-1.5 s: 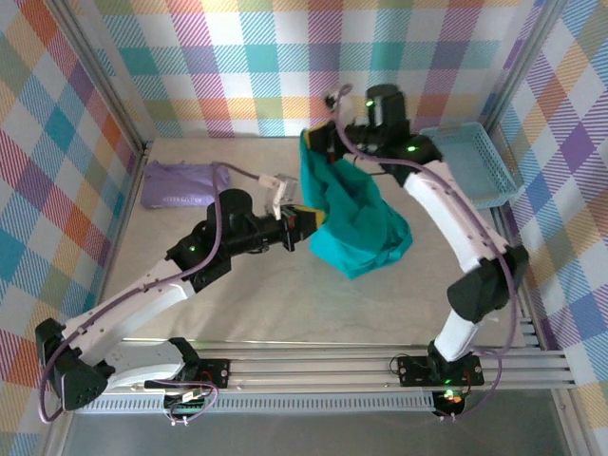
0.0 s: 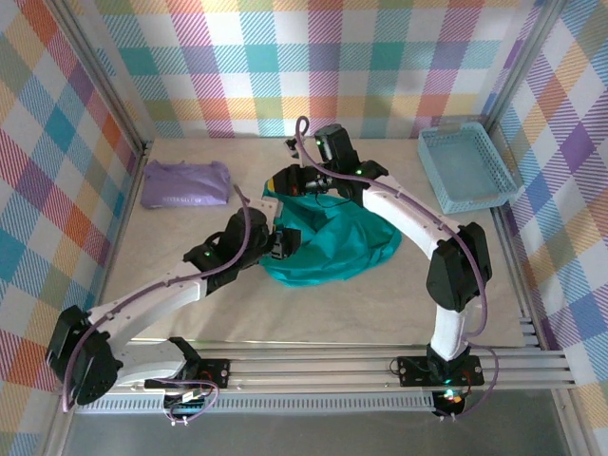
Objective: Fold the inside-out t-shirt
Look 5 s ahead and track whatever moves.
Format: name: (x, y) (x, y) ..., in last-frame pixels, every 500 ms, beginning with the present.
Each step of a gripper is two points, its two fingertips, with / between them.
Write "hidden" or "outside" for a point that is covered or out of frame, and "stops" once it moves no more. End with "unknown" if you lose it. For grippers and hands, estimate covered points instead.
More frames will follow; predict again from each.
teal t-shirt: (328, 236) (327, 239) (326, 242) (325, 242) (324, 234) (323, 241) (321, 253) (321, 254) (321, 254) (319, 255) (317, 258)
robot's left gripper: (276, 227)/(297, 232) (292, 219)/(292, 219) (279, 228)/(279, 228) (277, 229)/(277, 229) (261, 195)/(261, 195) (273, 265)/(279, 267) (276, 244)/(299, 257) (311, 245)/(325, 258) (324, 246)/(324, 246) (321, 240)/(321, 240) (306, 228)/(306, 228)
robot's right gripper: (269, 187)/(269, 187) (272, 183)/(272, 183) (315, 204)/(329, 203) (325, 209)/(325, 209) (359, 169)/(359, 169) (338, 231)/(338, 231) (336, 242)/(336, 242) (337, 244)/(337, 244) (351, 236)/(355, 236) (333, 260)/(352, 251) (327, 257)/(327, 257)

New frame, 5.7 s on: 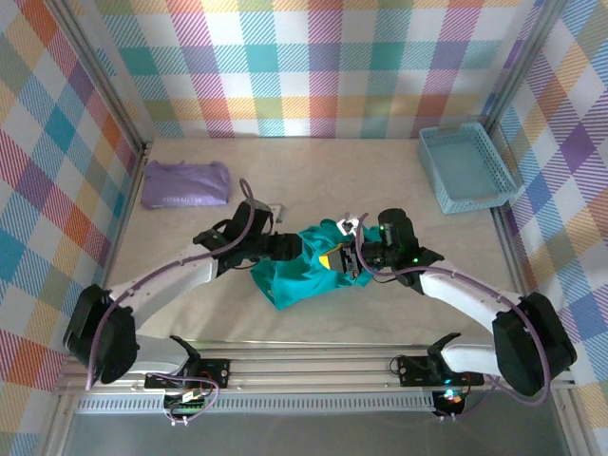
robot's left gripper: (280, 244)/(298, 245) (297, 256)/(313, 260) (319, 247)/(320, 247) (304, 236)/(304, 236) (302, 238)/(302, 238) (300, 238)/(300, 238) (278, 228)/(285, 227) (298, 242)/(311, 251) (316, 250)/(317, 251) (310, 235)/(310, 235) (308, 230)/(308, 230)
robot's right gripper: (321, 258)/(321, 258) (322, 257)/(322, 257) (330, 255)/(330, 255) (339, 252)/(342, 250) (343, 251)/(361, 242) (332, 237)/(334, 236) (322, 243)/(322, 242) (323, 242)/(323, 242) (323, 243)/(323, 242) (329, 243)/(330, 242) (331, 236)/(331, 236)

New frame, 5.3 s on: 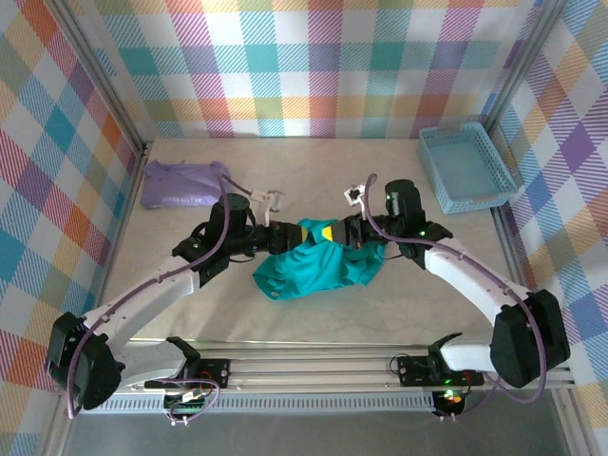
robot's left gripper: (301, 232)/(306, 233) (292, 233)/(308, 237) (311, 230)/(312, 230) (312, 227)/(312, 227) (312, 229)/(312, 229) (295, 219)/(295, 219) (290, 219)/(291, 219) (269, 227)/(283, 222) (291, 244)/(304, 242) (296, 237)/(296, 237) (286, 238)/(286, 238)
robot's right gripper: (324, 231)/(324, 231) (323, 231)/(323, 230) (336, 225)/(340, 223) (336, 246)/(350, 238) (320, 244)/(331, 241) (324, 241)/(324, 241) (319, 252)/(319, 252) (313, 253)/(313, 253) (311, 243)/(311, 243) (317, 244)/(319, 241) (329, 229)/(343, 221)

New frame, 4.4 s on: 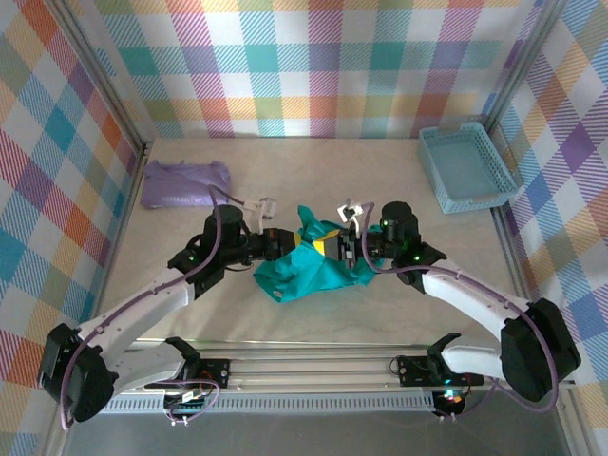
robot's left gripper: (299, 238)/(300, 238) (285, 238)/(286, 238) (290, 243)/(290, 243) (292, 266)/(293, 268) (298, 233)/(312, 243) (315, 242)/(319, 244) (324, 257)/(324, 257) (318, 245)/(318, 246) (317, 247)/(317, 247) (316, 247)/(316, 248) (301, 253)/(312, 263)
robot's right gripper: (315, 243)/(316, 243) (331, 234)/(343, 226) (316, 229)/(321, 227) (327, 215)/(327, 215) (326, 217)/(326, 217) (329, 225)/(329, 225) (336, 236)/(340, 234) (336, 248)/(342, 238) (323, 250)/(325, 242) (323, 246)/(323, 246) (321, 236)/(321, 236)

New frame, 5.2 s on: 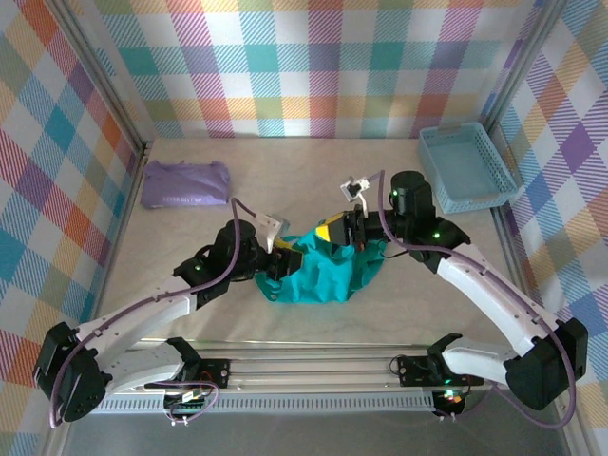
robot's left gripper: (292, 248)/(303, 255) (278, 242)/(290, 247) (290, 234)/(306, 246) (307, 241)/(307, 242) (305, 244)/(305, 244) (304, 244)/(304, 244) (304, 244)/(304, 244) (304, 246)/(304, 246) (298, 244)/(307, 252) (288, 232)/(309, 254) (304, 241)/(305, 242)
robot's right gripper: (318, 231)/(318, 231) (311, 228)/(311, 228) (309, 227)/(309, 227) (325, 229)/(332, 228) (329, 236)/(343, 231) (330, 242)/(345, 234) (325, 237)/(336, 231) (337, 227)/(340, 226) (330, 234)/(330, 234) (326, 238)/(326, 238) (336, 238)/(336, 238)

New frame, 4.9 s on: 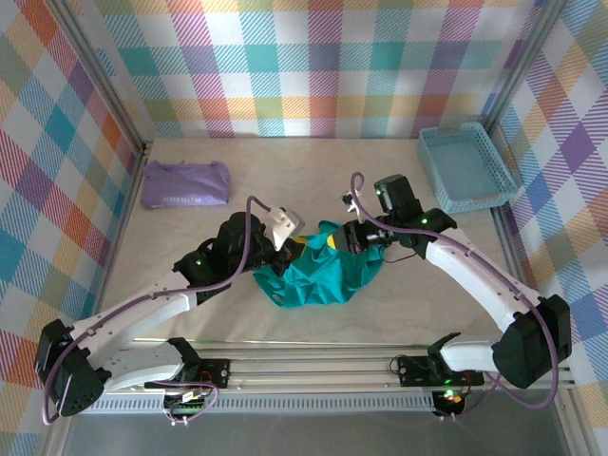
robot's left gripper: (306, 241)/(306, 241) (305, 244)/(305, 245) (306, 246)/(306, 247) (303, 245)/(303, 245) (288, 240)/(302, 246) (314, 261)/(319, 267) (321, 252)/(329, 258) (325, 250)/(334, 258) (327, 248)/(330, 252) (326, 250)/(326, 250) (320, 238)/(320, 238)
robot's right gripper: (330, 241)/(331, 241) (336, 238)/(339, 237) (340, 242)/(348, 238) (329, 237)/(329, 237) (330, 242)/(330, 242) (329, 237)/(329, 237) (330, 238)/(330, 238) (330, 238)/(330, 238) (331, 238)/(331, 238) (331, 237)/(331, 237) (337, 240)/(344, 236)

